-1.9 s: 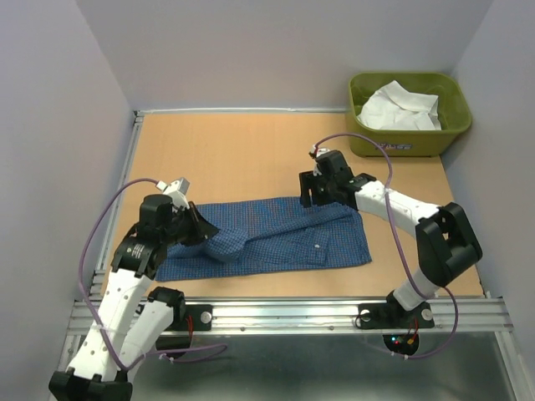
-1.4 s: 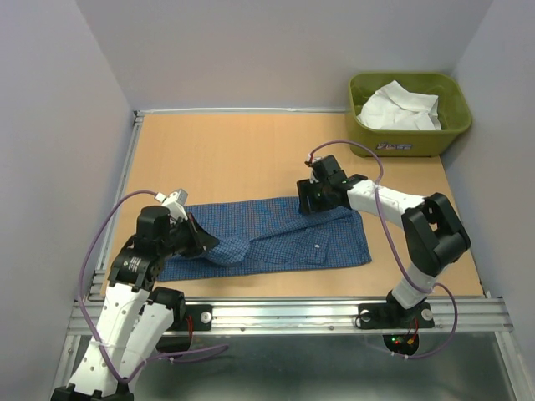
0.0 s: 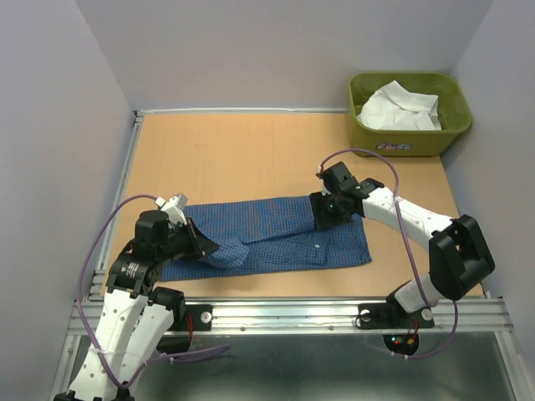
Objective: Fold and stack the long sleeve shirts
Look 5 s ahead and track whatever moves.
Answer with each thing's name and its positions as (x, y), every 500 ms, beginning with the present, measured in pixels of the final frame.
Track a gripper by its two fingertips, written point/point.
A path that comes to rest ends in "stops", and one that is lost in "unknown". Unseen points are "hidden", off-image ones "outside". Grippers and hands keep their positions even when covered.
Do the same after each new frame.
blue checked long sleeve shirt: (264, 237) (264, 237) (264, 237) (264, 237) (264, 237) (264, 237) (263, 237) (262, 239) (259, 240) (255, 230) (250, 224)
robot's left gripper: (217, 246)/(217, 246) (217, 246)/(217, 246) (217, 245)/(217, 245) (217, 243)/(217, 243) (216, 242)/(216, 242) (216, 240)/(216, 240) (221, 212)/(221, 212) (198, 201)/(221, 201) (184, 215)/(202, 201) (173, 207)/(183, 196) (164, 184)/(183, 167)
robot's right gripper: (316, 227)/(332, 223) (311, 213)/(326, 210) (320, 230)/(332, 228) (324, 238)/(335, 236) (324, 225)/(335, 224) (331, 242)/(340, 241) (311, 223)/(325, 221) (310, 217)/(325, 214) (316, 218)/(332, 216) (313, 212)/(328, 210) (285, 198)/(299, 191)

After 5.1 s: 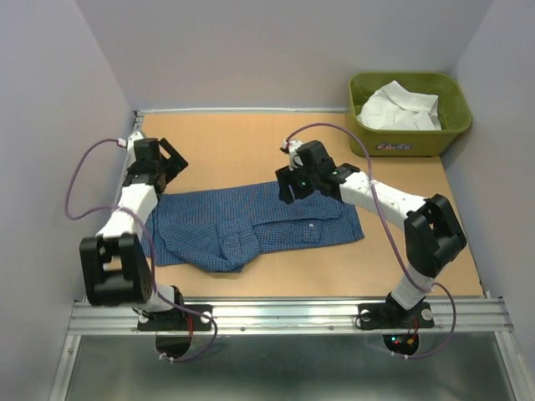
robot's left gripper: (161, 180)/(181, 163) (163, 197)/(187, 185) stops
robot's right gripper: (279, 198)/(293, 191) (236, 228)/(246, 212) (228, 231)/(236, 214) (233, 236)/(236, 229) (232, 224)/(232, 224) (229, 225)/(229, 225) (223, 194)/(223, 194) (236, 159)/(236, 159) (274, 183)/(274, 183) (300, 192)/(300, 192) (307, 198)/(307, 198)

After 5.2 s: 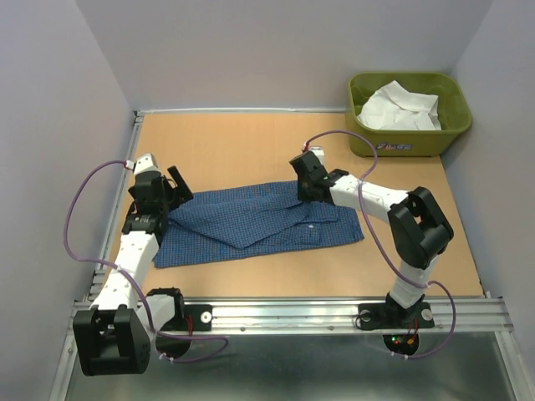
robot's left gripper: (160, 200)/(185, 188) (166, 202)/(191, 190) (182, 204)/(201, 188) (181, 230)/(195, 212) (180, 210)/(197, 193) (203, 227)/(207, 222) (180, 212)/(187, 202) (175, 215)/(179, 210) (167, 213)/(168, 210) (156, 202)/(166, 186) (180, 219)/(195, 200)
robot's right gripper: (305, 193)/(305, 193) (295, 187)/(296, 187) (287, 188)/(288, 188) (293, 196)/(300, 196) (281, 187)/(302, 186) (277, 197)/(291, 197) (273, 195)/(285, 194) (218, 245)/(225, 240) (226, 258)/(232, 253) (240, 243)/(251, 233) (298, 202)/(317, 196)

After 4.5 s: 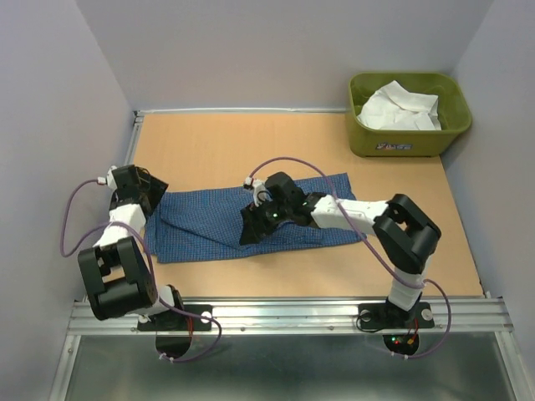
blue checked long sleeve shirt: (254, 220) (254, 220) (257, 212) (244, 209) (238, 207) (237, 204) (237, 194) stops
robot's left gripper: (156, 202)/(166, 186) (180, 219)/(195, 201) (189, 216)/(205, 199) (193, 158)/(212, 146) (190, 154)/(211, 144) (211, 186)/(232, 176) (216, 177)/(237, 169) (209, 178)/(232, 169) (213, 245)/(233, 232) (219, 265)/(234, 255) (229, 267)/(239, 261)
robot's right gripper: (240, 243)/(251, 233) (298, 202)/(317, 196) (305, 226)/(324, 220) (257, 266)/(274, 255) (265, 245)/(283, 234) (289, 247)/(301, 240) (287, 246)/(298, 240) (279, 237)/(299, 228) (295, 218)/(315, 214) (292, 232)/(308, 230) (286, 237)/(298, 236)

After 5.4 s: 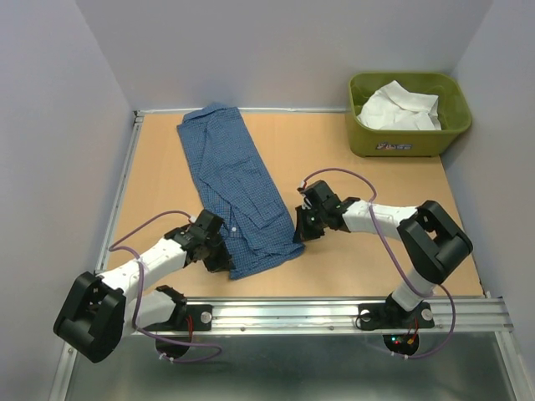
blue checked long sleeve shirt: (237, 192) (242, 198) (237, 181) (232, 168) (229, 163) (228, 159) stops
robot's left gripper: (233, 267)/(233, 267) (235, 270)/(235, 270) (231, 238)/(231, 238) (209, 190)/(209, 190) (200, 178)/(200, 178) (200, 175)/(200, 175) (199, 169)/(199, 169) (183, 160)/(200, 144) (180, 171)/(194, 158) (199, 196)/(209, 188) (207, 179)/(215, 173)
robot's right gripper: (294, 241)/(294, 241) (303, 243)/(303, 243) (286, 203)/(286, 203) (265, 170)/(265, 170) (258, 163)/(258, 163) (257, 161)/(257, 161) (252, 151)/(258, 150) (249, 138)/(271, 134) (257, 158)/(276, 153) (271, 197)/(288, 192) (279, 205)/(296, 200)

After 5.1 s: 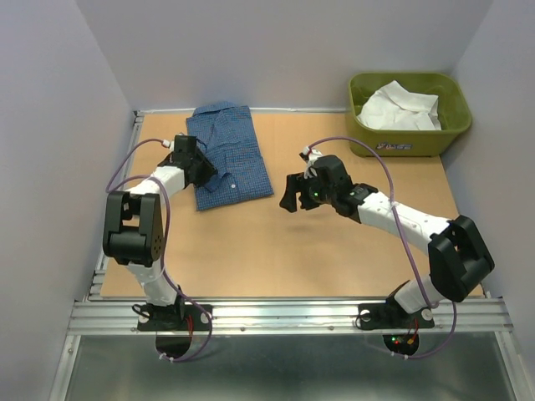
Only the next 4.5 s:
robot's left gripper: (209, 178)/(217, 172) (199, 174)/(210, 162) (204, 189)/(217, 175) (211, 184)/(221, 172) (216, 156)/(225, 144) (197, 152)/(205, 144) (198, 163)/(200, 161) (190, 163)/(203, 154) (191, 204)/(206, 191) (223, 213)/(225, 210)
robot's right gripper: (279, 204)/(296, 200) (281, 204)/(298, 199) (282, 208)/(300, 202) (281, 208)/(303, 202) (284, 209)/(306, 202) (282, 211)/(304, 204) (282, 212)/(303, 206) (281, 212)/(303, 208) (279, 208)/(301, 207) (284, 208)/(306, 207)

